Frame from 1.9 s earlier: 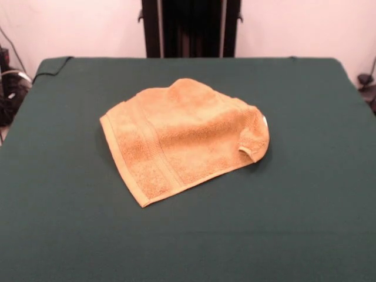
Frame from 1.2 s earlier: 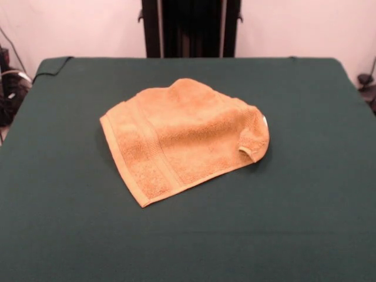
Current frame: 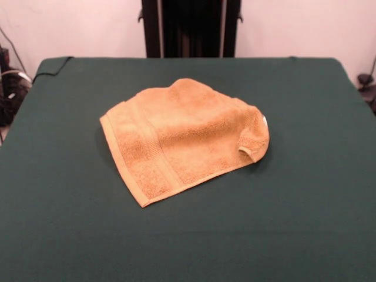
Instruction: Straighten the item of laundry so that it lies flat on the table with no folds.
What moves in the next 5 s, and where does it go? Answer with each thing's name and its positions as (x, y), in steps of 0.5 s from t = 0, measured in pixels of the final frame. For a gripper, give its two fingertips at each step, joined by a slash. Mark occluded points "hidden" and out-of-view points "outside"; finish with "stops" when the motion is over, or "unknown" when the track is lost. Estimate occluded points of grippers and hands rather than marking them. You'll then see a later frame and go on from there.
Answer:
gripper: outside outside outside outside (156, 10)/(135, 6) (171, 36)/(152, 33) (168, 46)/(150, 42) (166, 55)/(148, 50) (169, 64)/(151, 59) (167, 74)/(150, 69) (163, 80)/(146, 75)

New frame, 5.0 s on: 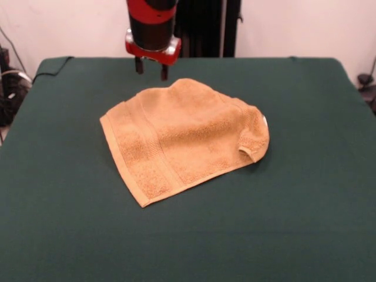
gripper: (163, 80)/(145, 75) (160, 81)/(143, 76) (161, 82)/(144, 77) (167, 87)/(149, 81) (181, 89)/(163, 84) (196, 78)/(176, 73) (200, 81)/(180, 76) (196, 81)/(176, 75) (204, 80)/(184, 74) (231, 84)/(211, 78) (236, 96)/(218, 88)

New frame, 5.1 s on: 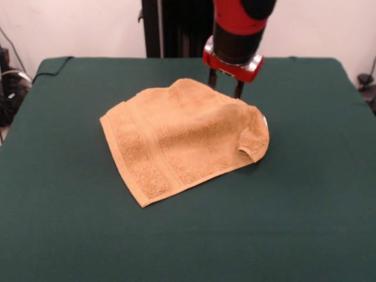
gripper: (232, 100)/(215, 91) (222, 102)/(204, 93) (221, 109)/(201, 99) (222, 143)/(202, 133) (224, 154)/(205, 144) (230, 155)/(211, 145) (244, 140)/(223, 131) (251, 132)/(230, 122) (251, 138)/(229, 128) (248, 155)/(227, 145) (262, 159)/(241, 148)

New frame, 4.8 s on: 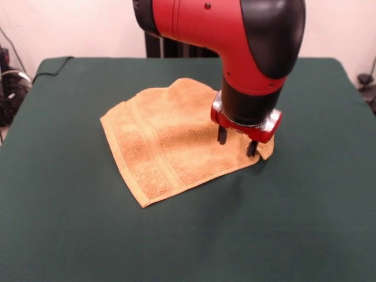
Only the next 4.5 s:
orange towel: (181, 136) (182, 136) (183, 136) (183, 136) (183, 136) (183, 136) (184, 136) (187, 137) (191, 138) (193, 139)
gripper: (249, 155)/(227, 145) (262, 159)/(242, 149) (270, 160)/(250, 149) (271, 160)/(251, 149) (264, 156)/(257, 152) (261, 154)/(261, 154) (261, 155)/(261, 155) (268, 156)/(268, 156) (280, 157)/(280, 157) (283, 162)/(283, 162)

